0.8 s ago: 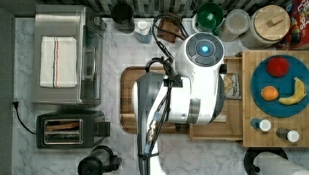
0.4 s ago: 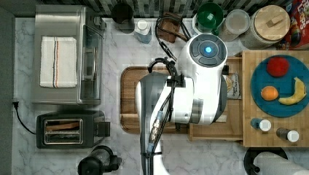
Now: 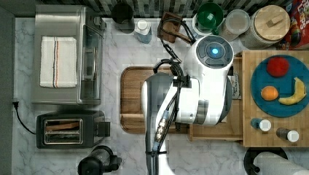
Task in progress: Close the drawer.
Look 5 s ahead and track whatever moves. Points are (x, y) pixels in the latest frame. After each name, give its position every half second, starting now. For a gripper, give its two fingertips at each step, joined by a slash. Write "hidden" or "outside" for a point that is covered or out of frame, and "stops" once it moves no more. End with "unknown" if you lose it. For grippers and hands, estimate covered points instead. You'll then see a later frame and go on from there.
wooden drawer with black handle: (215, 99) (215, 99) (215, 99) (215, 99) (215, 99) (216, 99) (219, 99) (223, 99) (239, 99) (256, 99) (266, 99)
bag of potato chips: (220, 87) (220, 87) (220, 87) (220, 87) (220, 87) (222, 87) (224, 87) (228, 87) hidden hidden hidden
white wrapped snack bar: (213, 118) (213, 118) (213, 118) (213, 118) (213, 118) (214, 118) (217, 118) (221, 118) hidden hidden hidden
gripper: (188, 86)/(182, 80) (196, 93)/(175, 85) (183, 98)/(169, 96) (165, 103)/(161, 103) (158, 90)/(154, 90) (159, 92)/(155, 93) (170, 95)/(166, 96) (183, 98)/(180, 99) (197, 99)/(193, 100) (217, 98)/(213, 99) (227, 97)/(223, 97)

